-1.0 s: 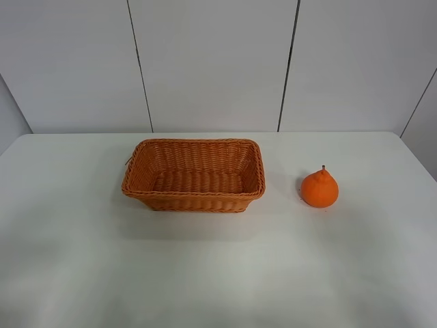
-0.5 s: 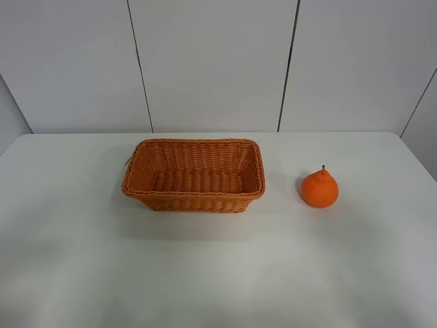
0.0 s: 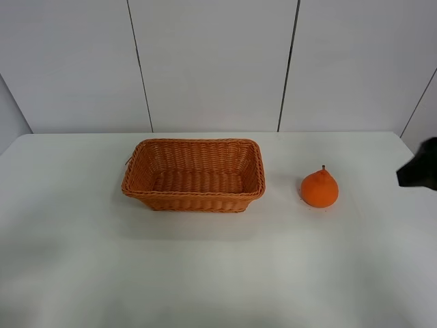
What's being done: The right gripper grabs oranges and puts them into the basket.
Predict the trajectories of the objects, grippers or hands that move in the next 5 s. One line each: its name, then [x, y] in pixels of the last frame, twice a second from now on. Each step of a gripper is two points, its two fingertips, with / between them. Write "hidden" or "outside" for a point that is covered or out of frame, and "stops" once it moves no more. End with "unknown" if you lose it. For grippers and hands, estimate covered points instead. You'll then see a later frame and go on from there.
orange with stem: [320, 189] [320, 189] [320, 190] [322, 189] [329, 169] [322, 129] [267, 114] [235, 131] [210, 158] [191, 175] [192, 174]
black robot gripper: [400, 185]/[436, 188] [333, 167]/[381, 163] [306, 179]/[346, 175] [307, 193]/[337, 188] [325, 171]/[340, 164] [316, 132]/[332, 124] [262, 117]/[277, 108] [229, 133]/[250, 121] [202, 159]/[232, 144] [187, 159]/[225, 142] [253, 131]/[292, 122]

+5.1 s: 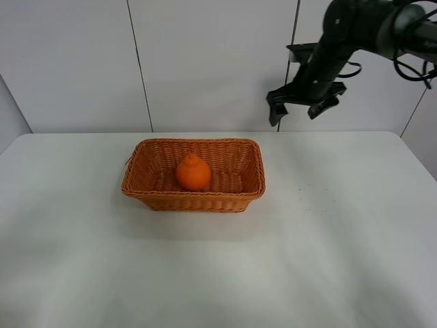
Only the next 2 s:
black robot gripper: [273, 126]/[312, 119] [332, 125]/[374, 124] [334, 132]/[379, 130] [371, 185]/[412, 184] [405, 244]/[436, 246]

